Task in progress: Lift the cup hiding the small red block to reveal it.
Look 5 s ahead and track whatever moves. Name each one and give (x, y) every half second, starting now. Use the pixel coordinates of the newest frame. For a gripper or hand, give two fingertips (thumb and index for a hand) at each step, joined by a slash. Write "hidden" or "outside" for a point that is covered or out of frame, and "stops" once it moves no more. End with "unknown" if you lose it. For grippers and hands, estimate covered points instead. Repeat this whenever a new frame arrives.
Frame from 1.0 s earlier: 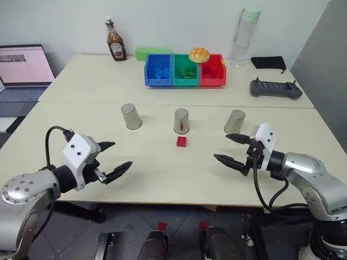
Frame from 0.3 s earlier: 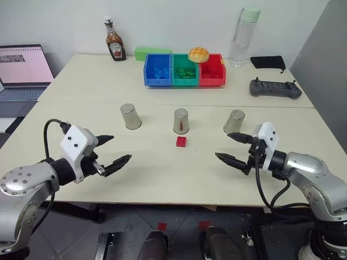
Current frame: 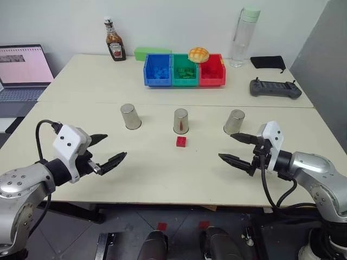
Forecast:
metal cup: (181, 121) (181, 121) (181, 120) (180, 114) (183, 134) (141, 108) (128, 116) stops
metal cup: (131, 116) (131, 116) (131, 116) (131, 116) (131, 116) (168, 122) (179, 119) stops
left gripper: (127, 153)/(108, 135) (128, 153)/(111, 135) (129, 152)/(112, 133) (129, 153)/(112, 135) (129, 154)/(112, 135) (128, 155)/(112, 136) (127, 152)/(110, 135) (117, 131)/(97, 121) (132, 119)/(114, 111) (139, 117)/(121, 111) (138, 114)/(122, 109)
right gripper: (218, 154)/(230, 135) (220, 154)/(232, 135) (220, 153)/(232, 133) (219, 151)/(231, 130) (219, 152)/(230, 131) (219, 153)/(230, 132) (215, 154)/(227, 133) (197, 153)/(208, 131) (187, 151)/(197, 129) (182, 152)/(192, 130) (182, 154)/(192, 131)
hand on the left: outside outside outside (187, 114)/(169, 103) (190, 136)/(173, 129) (147, 108)/(131, 102) (208, 73)/(198, 65) outside outside outside outside
hand on the right: outside outside outside outside (133, 95)/(123, 76) (172, 112)/(158, 112) (260, 22)/(259, 5) outside outside outside outside

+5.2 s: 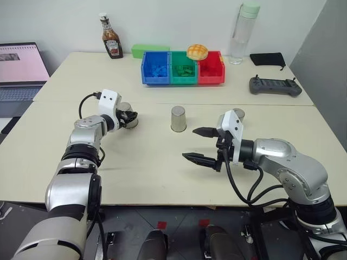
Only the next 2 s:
metal cup: (128, 116) (113, 113) (96, 114) (95, 120) (95, 120)
left gripper: (137, 113)/(122, 108) (123, 110)/(108, 106) (107, 110)/(91, 107) (107, 106)/(87, 102) (108, 94)/(85, 84)

